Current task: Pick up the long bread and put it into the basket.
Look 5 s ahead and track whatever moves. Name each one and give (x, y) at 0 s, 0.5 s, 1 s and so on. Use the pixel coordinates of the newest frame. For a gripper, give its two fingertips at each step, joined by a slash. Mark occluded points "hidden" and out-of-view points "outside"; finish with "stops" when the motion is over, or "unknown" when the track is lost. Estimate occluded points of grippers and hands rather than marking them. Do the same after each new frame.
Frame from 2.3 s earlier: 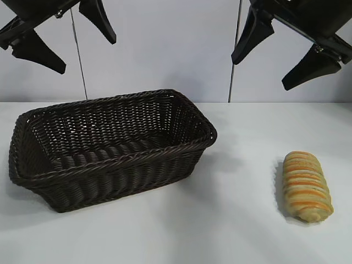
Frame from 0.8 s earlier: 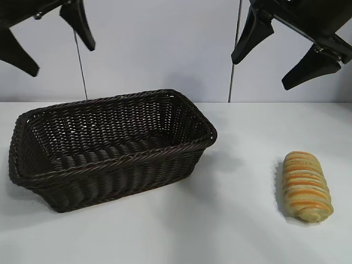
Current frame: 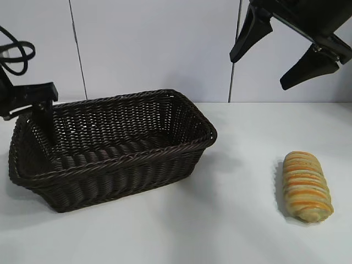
dark wicker basket: (112, 148) (112, 148) (115, 145) (127, 143) (144, 143) (162, 143) (164, 146) (164, 150) stops
left gripper: (0, 157)/(53, 146) (7, 175)/(62, 158) (26, 166)/(51, 159) (45, 160)/(57, 157) (63, 156)/(76, 153) (82, 152)/(94, 149) (75, 150)/(109, 143) (68, 139)/(119, 124) (28, 79)/(82, 68) outside outside

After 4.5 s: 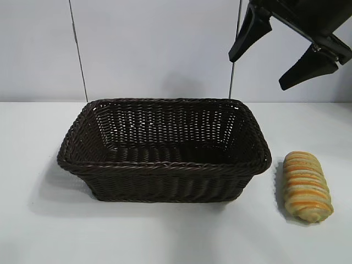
right gripper: (231, 61)/(281, 87) (231, 61)/(281, 87) (231, 61)/(281, 87) (231, 61)/(281, 87) (232, 62)/(282, 87) (232, 63)/(283, 88) (233, 63)/(283, 88) (271, 45)/(329, 62) outside outside outside

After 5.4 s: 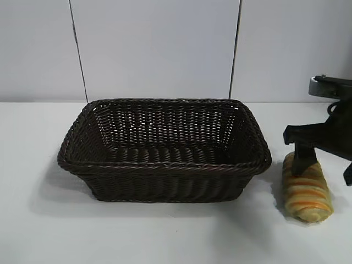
long striped bread: (306, 187) (315, 168) (297, 146) (257, 122) (217, 97) (187, 102) (168, 132) (164, 147) stops
right gripper: (296, 175)/(348, 184) (311, 160)/(336, 163) (295, 140)/(309, 139) (255, 116)/(268, 114) (215, 92)/(228, 88) (188, 99)/(199, 93) (175, 134)/(180, 125) (170, 151)/(178, 139) (176, 106)/(203, 95) (182, 61)/(227, 50) (245, 36)/(287, 28)

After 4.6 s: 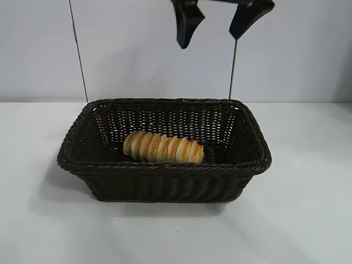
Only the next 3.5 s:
right gripper: (183, 48)/(234, 38) (269, 32)/(308, 25) outside outside outside outside outside outside

